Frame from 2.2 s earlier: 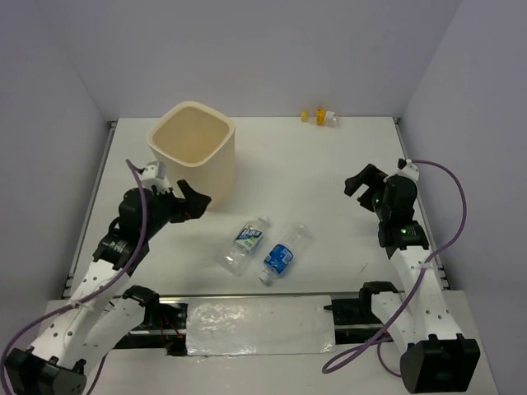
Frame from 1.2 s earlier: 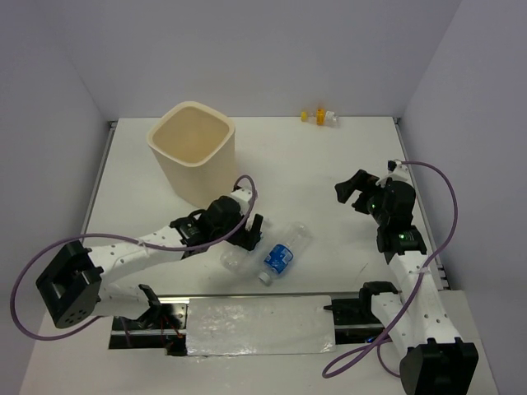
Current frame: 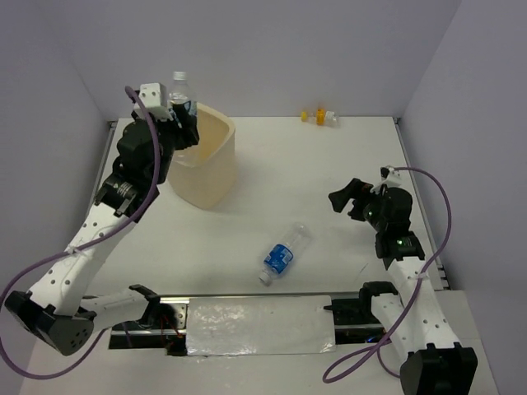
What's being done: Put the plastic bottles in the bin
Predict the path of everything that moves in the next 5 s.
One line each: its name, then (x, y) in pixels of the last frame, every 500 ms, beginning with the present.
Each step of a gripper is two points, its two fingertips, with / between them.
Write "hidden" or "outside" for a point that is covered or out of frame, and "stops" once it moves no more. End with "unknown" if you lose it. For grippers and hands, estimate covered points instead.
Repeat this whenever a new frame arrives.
clear bottle with blue label: (284, 253) (284, 253) (284, 253) (280, 243) (280, 228) (284, 217) (267, 185) (212, 129) (183, 120) (200, 155) (195, 163)
robot's left gripper: (173, 118)/(197, 116) (169, 123)/(198, 117) (167, 119)/(197, 117) (226, 179)/(250, 190) (260, 210)/(278, 228) (278, 207)/(294, 223) (283, 185)/(297, 197) (191, 111)/(211, 113) (164, 104)/(187, 102) (168, 107)/(194, 104) (162, 108)/(189, 107)
robot's right gripper: (330, 194)/(352, 201) (304, 220)/(327, 223) (289, 230)/(311, 238) (283, 223)/(296, 231) (291, 190)/(303, 195) (288, 192)/(300, 196) (291, 171)/(309, 175) (317, 115)/(343, 119) (310, 92)/(334, 87) (319, 112)/(338, 97) (318, 125)/(327, 104)

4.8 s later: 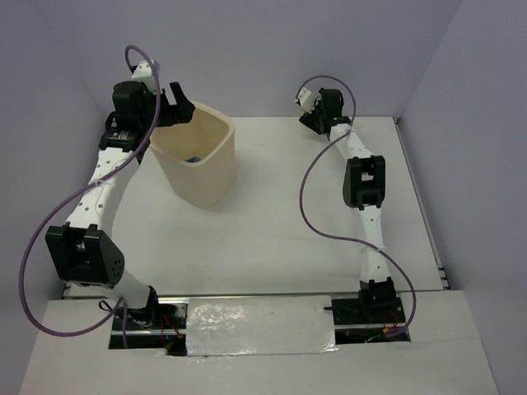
small bottle with yellow cap and orange label: (320, 118) hidden hidden hidden (291, 118) (268, 153) (264, 160) (261, 164) (258, 169) (258, 169) (257, 163)
robot's left gripper: (167, 107)/(193, 105) (160, 106)/(187, 104) (160, 107)/(187, 105) (167, 113)/(194, 111) (218, 122)/(243, 128) (241, 142)/(262, 155) (241, 144)/(262, 159) (235, 141)/(258, 158) (240, 134)/(263, 154) (247, 134)/(267, 152) (254, 139)/(263, 148)
robot's right gripper: (317, 123)/(330, 104) (321, 123)/(328, 103) (321, 120)/(327, 107) (312, 135)/(319, 121) (289, 123)/(299, 105) (263, 163)/(267, 145) (256, 170)/(261, 154) (252, 171)/(258, 156) (253, 179)/(257, 163) (254, 178)/(258, 162) (253, 178)/(262, 156)

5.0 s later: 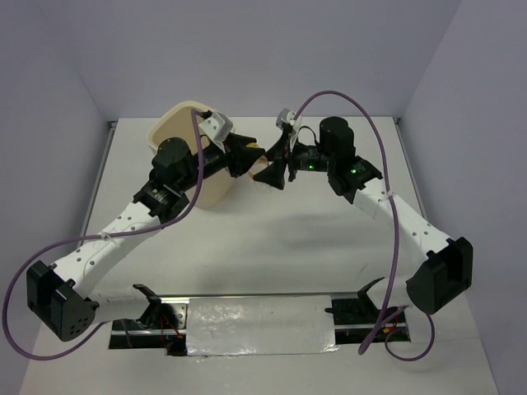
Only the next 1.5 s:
small bottle with yellow cap and orange label: (259, 166) (228, 137) (187, 147) (180, 158)
robot's left gripper: (255, 140)/(264, 148) (197, 85)/(210, 88) (156, 109)/(185, 104) (119, 110)/(148, 98)
robot's right gripper: (254, 177)/(261, 157) (271, 173)/(286, 155) (306, 159)/(331, 153) (328, 161)/(356, 164)

